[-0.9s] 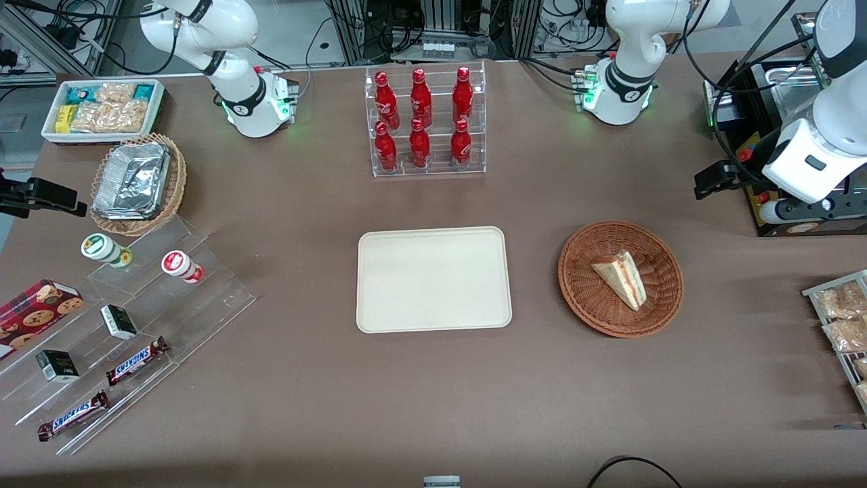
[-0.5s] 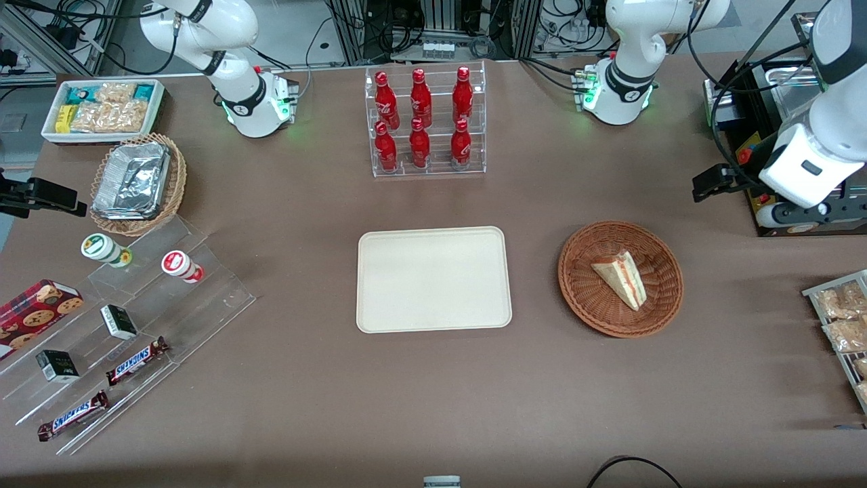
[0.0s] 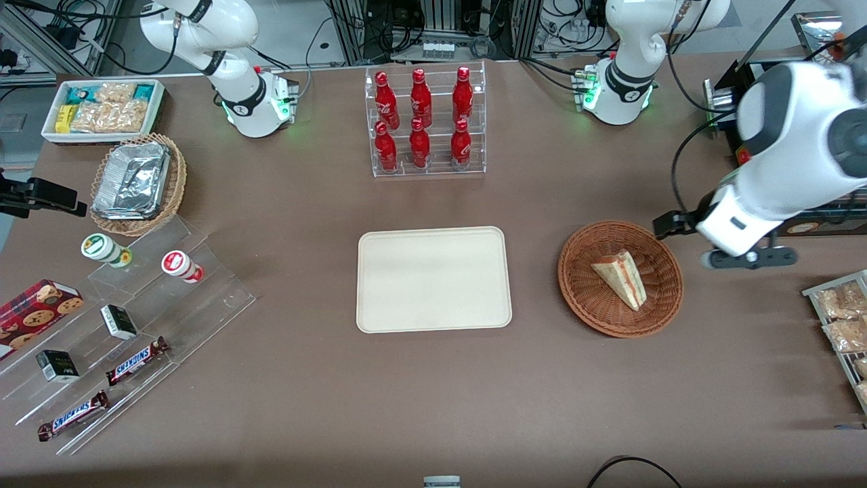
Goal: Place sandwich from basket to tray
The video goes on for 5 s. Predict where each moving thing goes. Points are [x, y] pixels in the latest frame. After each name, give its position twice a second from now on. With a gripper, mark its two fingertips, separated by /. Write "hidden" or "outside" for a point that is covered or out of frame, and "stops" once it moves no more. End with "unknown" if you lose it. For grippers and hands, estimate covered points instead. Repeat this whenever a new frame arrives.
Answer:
triangular sandwich: [620, 279] [620, 279] [620, 279] [620, 279] [620, 279] [623, 281] [628, 285] [634, 288] [572, 296] [505, 293] [468, 286]
gripper: [659, 236]/[706, 233] [629, 256]/[669, 249] [625, 268]/[653, 245] [615, 274]/[639, 248] [613, 281]/[637, 255] [609, 280]/[629, 257] [616, 273]/[623, 264] [630, 275]/[636, 271] [570, 281]/[577, 279] [502, 278]/[509, 277] [450, 266]/[456, 264]

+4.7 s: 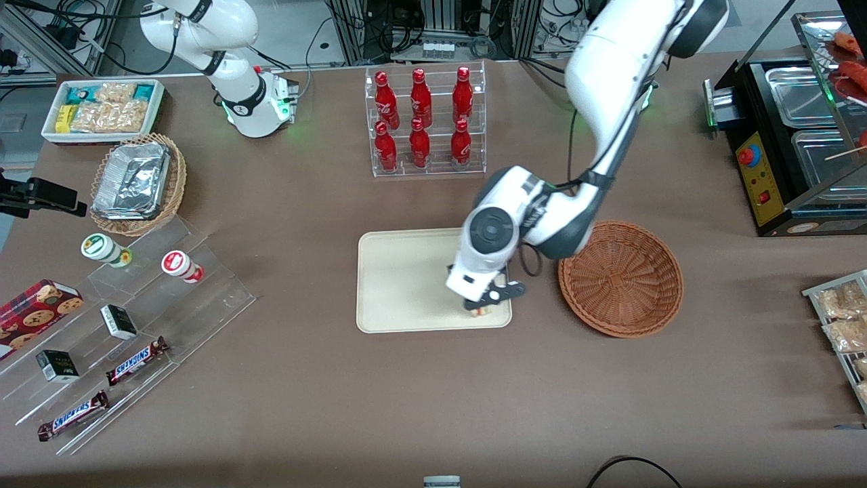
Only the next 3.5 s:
triangular sandwich: [475, 289] [462, 285] [449, 280] [436, 277] stops
gripper: [474, 273]/[481, 271] [439, 262]/[445, 260] [429, 259]/[436, 257] [432, 264]/[438, 262] [414, 269]/[443, 258] [416, 246]/[455, 233] [473, 253]/[516, 240] [539, 262]/[585, 252]

